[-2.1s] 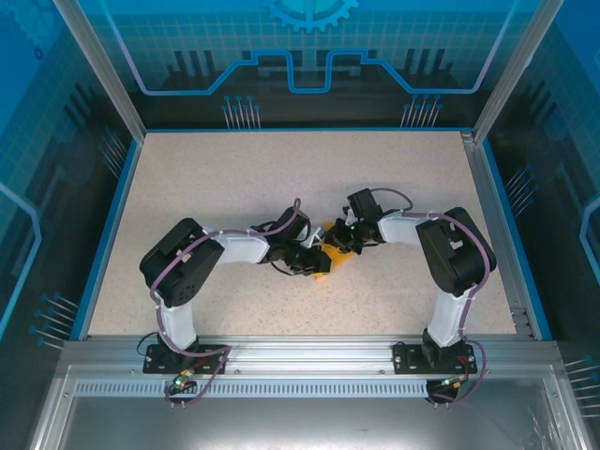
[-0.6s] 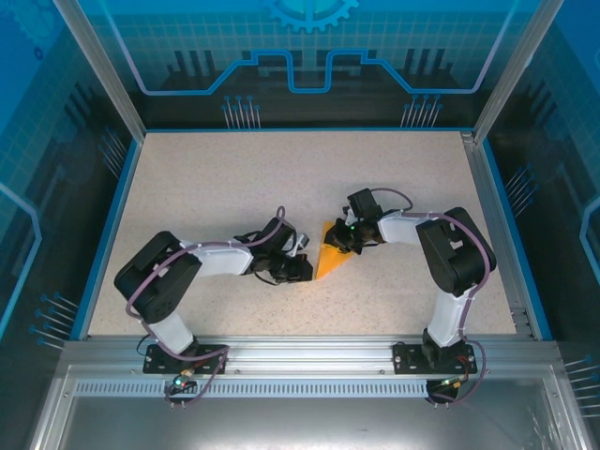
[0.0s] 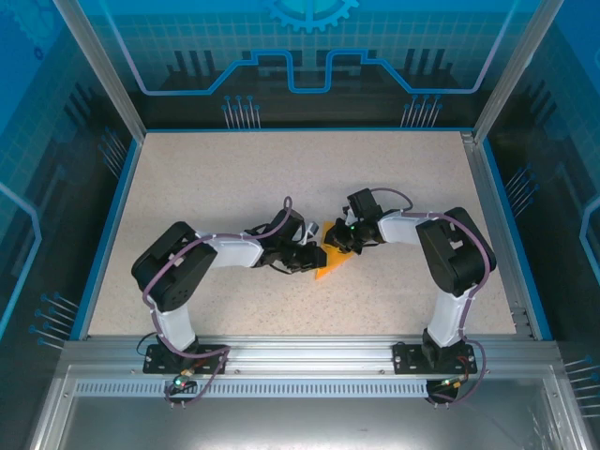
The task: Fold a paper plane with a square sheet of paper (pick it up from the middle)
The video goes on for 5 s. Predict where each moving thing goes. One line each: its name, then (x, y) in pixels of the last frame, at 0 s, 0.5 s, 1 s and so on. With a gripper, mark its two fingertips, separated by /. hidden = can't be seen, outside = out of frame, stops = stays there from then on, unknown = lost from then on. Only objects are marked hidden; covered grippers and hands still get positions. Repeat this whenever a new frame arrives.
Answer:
robot's left gripper: (324, 266)/(327, 265) (318, 274)/(321, 274) (311, 273)/(314, 272) (325, 268)/(329, 267) (318, 279)/(322, 278) (306, 283)/(309, 282) (325, 259)/(328, 258) (324, 264)/(324, 264) stops
robot's right gripper: (326, 244)/(329, 246) (326, 244)/(329, 246) (326, 244)/(329, 246) (326, 244)/(329, 246) (326, 244)/(329, 246) (326, 244)/(329, 246) (326, 244)/(329, 246) (326, 243)/(329, 245) (331, 227)/(332, 227) (325, 247)/(325, 247) (331, 239)/(331, 239)

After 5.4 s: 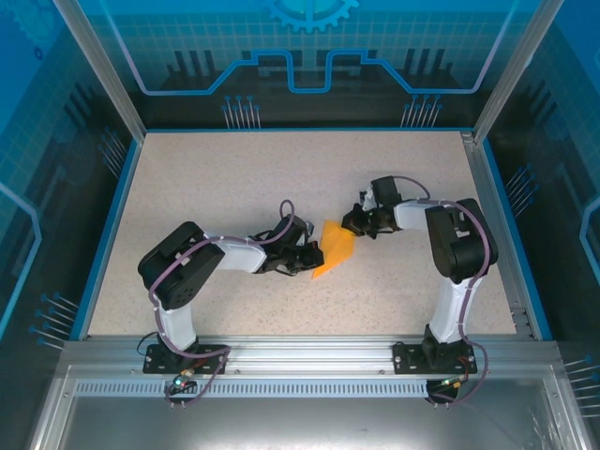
robot's left gripper: (320, 262)/(321, 262) (320, 262)/(320, 262) (320, 262)/(320, 262) (319, 263)/(319, 263) (318, 263)/(318, 263) (314, 261)/(317, 260) (327, 256)/(331, 254) (326, 258)/(327, 258) (324, 259)/(326, 259) (311, 271)/(314, 270) (300, 278)/(304, 277)
robot's right gripper: (343, 227)/(343, 227) (353, 218)/(353, 219) (355, 200)/(356, 201) (329, 235)/(330, 236) stops

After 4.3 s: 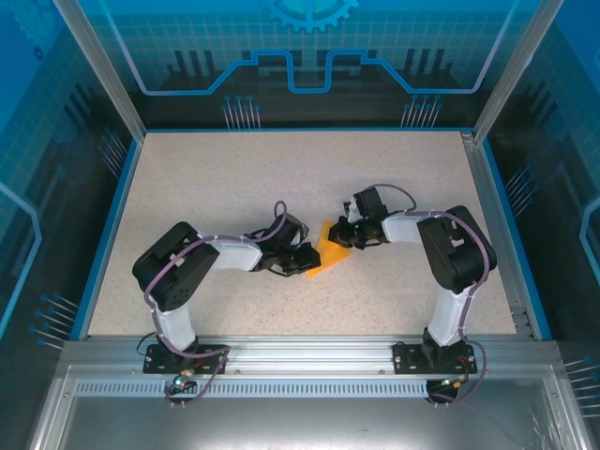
robot's left gripper: (316, 267)/(319, 266) (304, 278)/(307, 277) (317, 259)/(321, 257) (318, 270)/(318, 270) (318, 270)/(318, 270) (318, 269)/(318, 269) (317, 270)/(317, 270) (316, 270)/(316, 270) (316, 271)/(316, 271) (307, 280)/(307, 280) (293, 279)/(296, 279)
robot's right gripper: (329, 240)/(330, 240) (330, 240)/(330, 240) (329, 240)/(330, 240) (331, 239)/(332, 239) (325, 249)/(326, 249) (334, 240)/(334, 240) (345, 228)/(346, 229) (345, 212)/(346, 213) (329, 241)/(329, 241) (327, 241)/(327, 241) (321, 239)/(322, 240)

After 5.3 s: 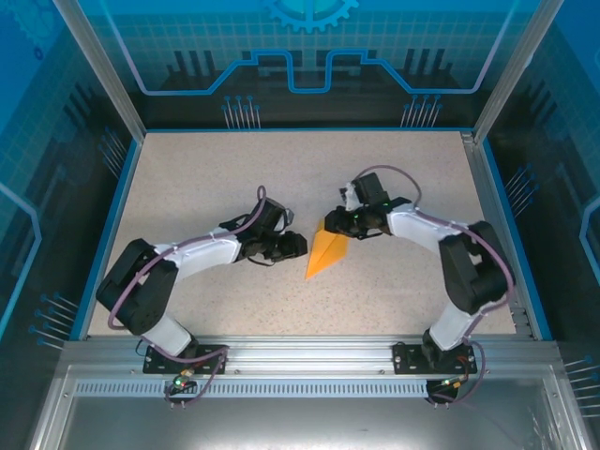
orange folded paper: (326, 245) (326, 245) (326, 245) (326, 245) (326, 245) (326, 245) (326, 245) (324, 245) (323, 245) (322, 246) (314, 247)
robot's left gripper: (296, 253)/(305, 251) (306, 245)/(317, 242) (309, 246)/(319, 244) (311, 248)/(318, 246) (311, 248)/(317, 247) (312, 248)/(317, 247) (312, 249)/(316, 247) (310, 247)/(315, 244) (258, 219)/(275, 213) (207, 242)/(232, 226) (213, 248)/(240, 232)
robot's right gripper: (326, 228)/(332, 229) (342, 250)/(351, 255) (340, 250)/(347, 255) (339, 249)/(346, 255) (337, 247)/(345, 253) (329, 238)/(338, 245) (323, 238)/(331, 244) (324, 237)/(325, 238) (340, 201)/(343, 201) (325, 235)/(328, 233) (292, 244)/(313, 241)

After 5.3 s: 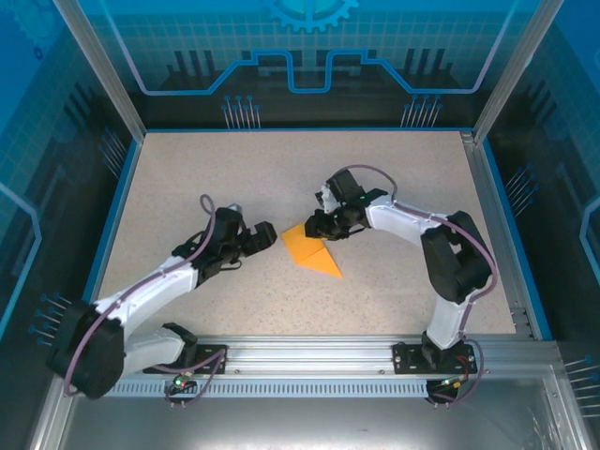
robot's left gripper: (243, 244)/(270, 233) (270, 242)/(295, 231) (277, 246)/(300, 236) (284, 247)/(305, 237) (288, 248)/(310, 238) (294, 251)/(314, 240) (299, 253)/(316, 242) (306, 252)/(317, 242) (308, 244)/(315, 236) (307, 239)/(307, 239) (306, 235)/(306, 235)
robot's right gripper: (306, 235)/(313, 236) (311, 241)/(315, 243) (317, 240)/(322, 244) (319, 244)/(324, 246) (327, 258)/(331, 260) (327, 257)/(331, 259) (328, 257)/(331, 259) (327, 257)/(331, 259) (328, 257)/(331, 259) (337, 245)/(343, 248) (311, 272)/(323, 263)

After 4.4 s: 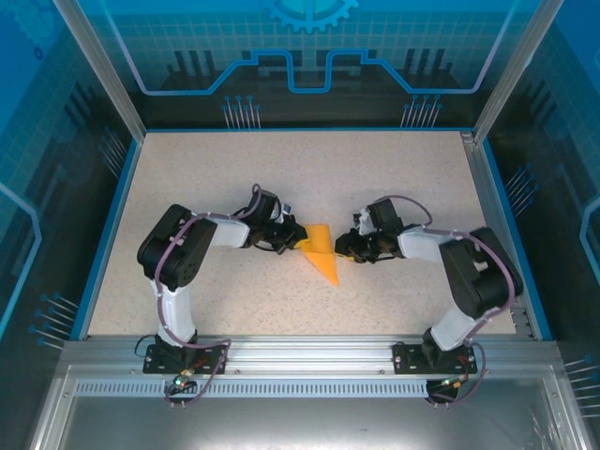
robot's left gripper: (308, 240)/(308, 240) (306, 235)/(306, 235) (306, 235)/(306, 235) (306, 237)/(306, 237) (298, 238)/(307, 228) (281, 228)/(294, 218) (289, 239)/(303, 227) (300, 235)/(301, 234) (298, 236)/(298, 236) (298, 236)/(298, 236) (285, 234)/(294, 226)
robot's right gripper: (334, 251)/(339, 254) (310, 267)/(322, 260) (316, 265)/(324, 258) (320, 266)/(325, 261) (322, 266)/(322, 266) (325, 265)/(325, 265) (322, 264)/(322, 264) stops

